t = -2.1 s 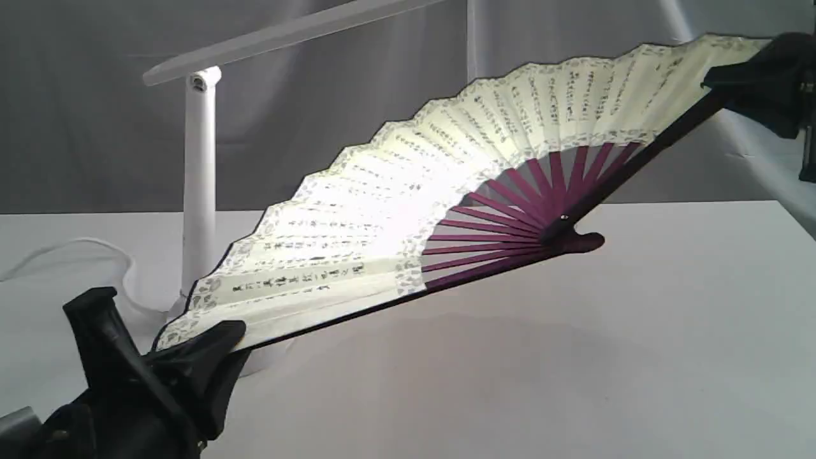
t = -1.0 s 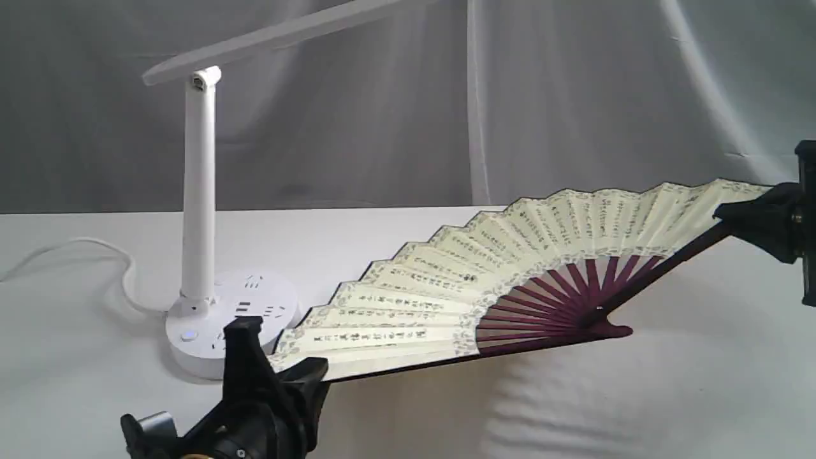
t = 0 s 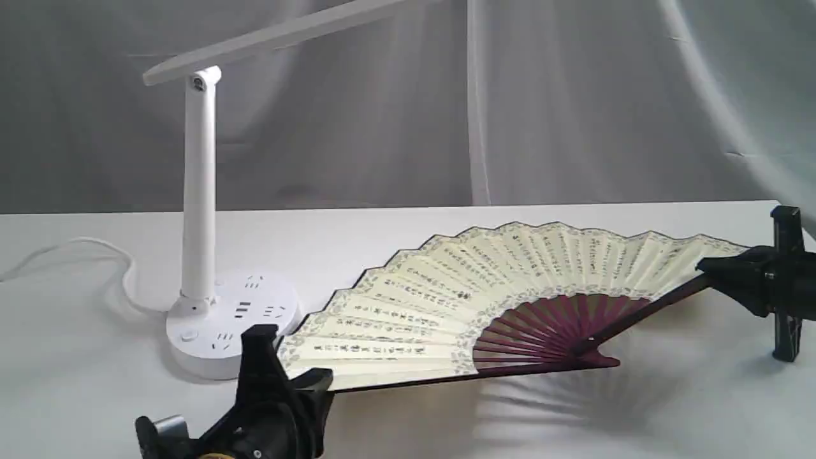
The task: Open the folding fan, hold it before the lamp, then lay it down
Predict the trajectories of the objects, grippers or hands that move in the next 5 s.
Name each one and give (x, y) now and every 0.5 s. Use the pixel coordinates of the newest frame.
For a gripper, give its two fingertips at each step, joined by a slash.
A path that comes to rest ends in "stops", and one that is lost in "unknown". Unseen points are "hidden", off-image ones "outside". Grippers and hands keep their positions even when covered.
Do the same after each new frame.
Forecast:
paper folding fan: (513, 307) (507, 310) (501, 314) (498, 320) (496, 326) (492, 333) stops
robot's left gripper: (329, 384)/(329, 382) (332, 381)/(332, 379) (332, 403)/(328, 378) (351, 438)/(345, 376) (355, 440)/(367, 375) outside/(385, 411) outside/(332, 409) (152, 420)/(218, 394) (42, 394)/(44, 394) outside outside
robot's right gripper: (701, 269)/(702, 276) (701, 252)/(704, 287) (691, 258)/(696, 306) (687, 273)/(699, 322) (705, 248)/(727, 292) (709, 246)/(733, 289) (671, 270)/(700, 307) (658, 298)/(706, 317) (654, 316)/(702, 321) (722, 358)/(754, 360) (813, 371)/outside

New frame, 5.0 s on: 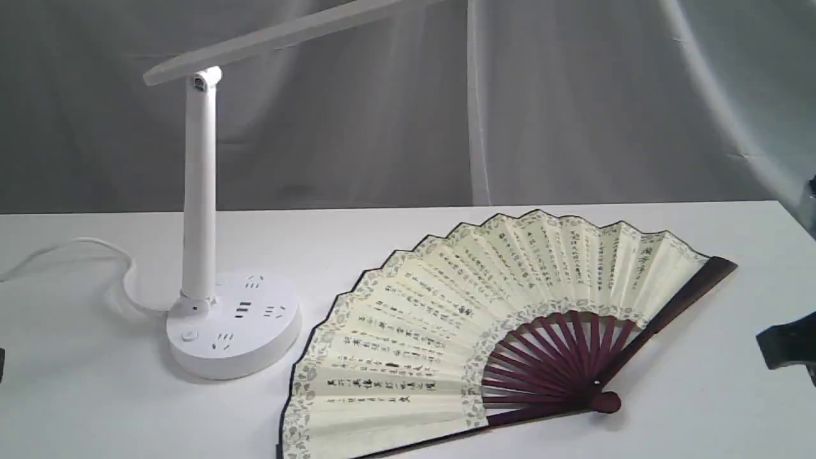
robot's right gripper: (813, 371)/outside outside outside outside outside outside outside outside outside outside outside

